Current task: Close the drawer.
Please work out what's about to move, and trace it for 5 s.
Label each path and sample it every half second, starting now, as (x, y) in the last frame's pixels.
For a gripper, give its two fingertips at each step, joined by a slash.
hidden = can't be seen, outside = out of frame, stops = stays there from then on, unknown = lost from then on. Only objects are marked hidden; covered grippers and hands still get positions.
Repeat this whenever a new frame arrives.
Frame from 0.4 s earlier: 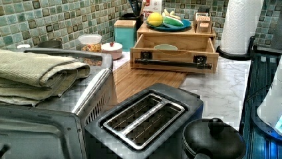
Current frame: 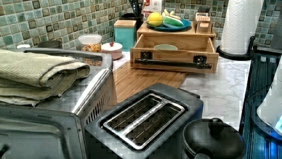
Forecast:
wooden drawer with black handle: (174, 54) (174, 54) (174, 54) (174, 54) (174, 54) (174, 54) (174, 54) (174, 54) (174, 54) (174, 51) (175, 47)
black robot gripper: (138, 17)/(139, 15) (142, 26)/(143, 24) (146, 35)/(148, 33) (149, 42)/(151, 41) (156, 51)/(157, 49) (161, 63)/(162, 61) (168, 74)/(169, 72) (174, 83)/(175, 80) (170, 79)/(170, 77) (173, 75)/(173, 72) (173, 69)/(173, 67)

